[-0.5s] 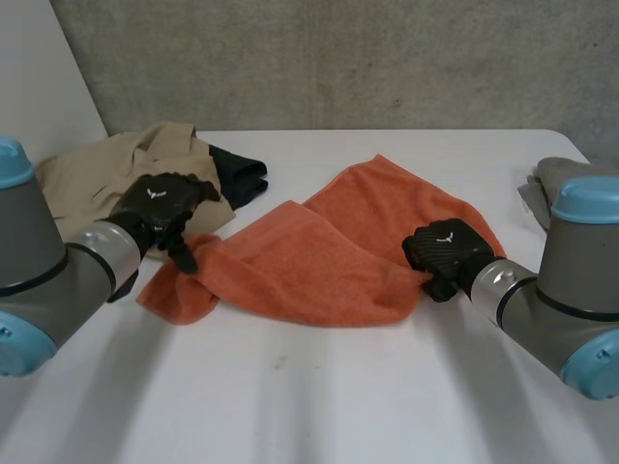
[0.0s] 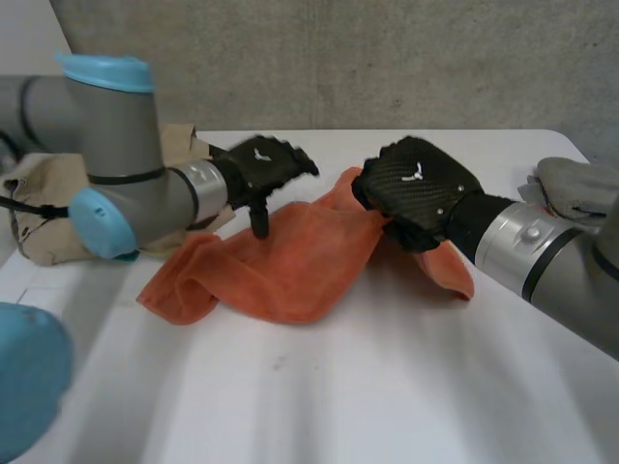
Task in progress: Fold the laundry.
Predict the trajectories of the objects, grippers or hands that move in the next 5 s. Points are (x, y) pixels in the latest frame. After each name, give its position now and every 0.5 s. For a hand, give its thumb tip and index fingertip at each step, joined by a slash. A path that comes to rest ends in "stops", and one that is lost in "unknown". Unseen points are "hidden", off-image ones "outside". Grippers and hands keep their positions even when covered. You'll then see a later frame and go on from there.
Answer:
orange towel: (302, 253) (315, 240) (328, 226) (322, 245) (312, 250) (314, 251) (324, 246) (324, 124) (331, 124) (343, 174) (351, 213)
left robot hand: (261, 235)/(316, 173) (251, 218)/(289, 172) (241, 202)/(262, 171) (224, 271)/(241, 237) (184, 261)/(206, 216) (188, 256)/(205, 228) (131, 189)/(143, 160) outside (157, 117)/(158, 101) (153, 151)/(154, 133) (150, 184)/(151, 165)
right robot hand: (389, 229)/(365, 204) (401, 217)/(378, 191) (413, 204)/(392, 179) (411, 285)/(389, 256) (410, 286)/(389, 259) (419, 283)/(397, 257) (520, 246)/(486, 218) (500, 71)/(486, 38) (455, 144)/(435, 119) (479, 233)/(456, 197) (502, 295)/(479, 256)

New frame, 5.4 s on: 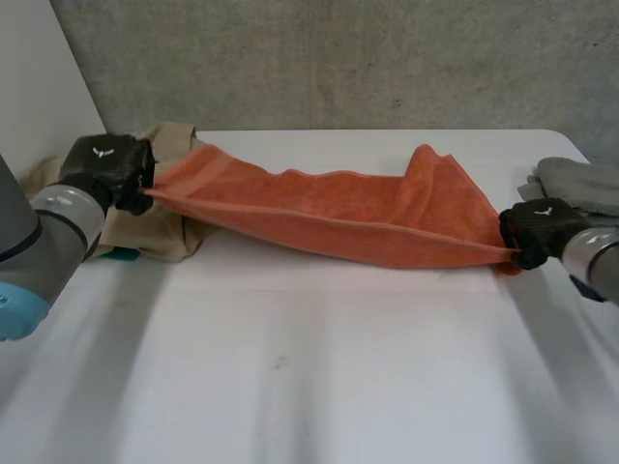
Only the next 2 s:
orange towel: (343, 209) (366, 311) (346, 127) (347, 127) (362, 249)
left robot hand: (148, 203)/(149, 186) (124, 346)/(145, 321) (96, 106)/(104, 92) (100, 105)/(106, 91) (125, 265)/(139, 243)
right robot hand: (516, 260)/(508, 243) (604, 365)/(573, 346) outside outside (617, 338)/(606, 324)

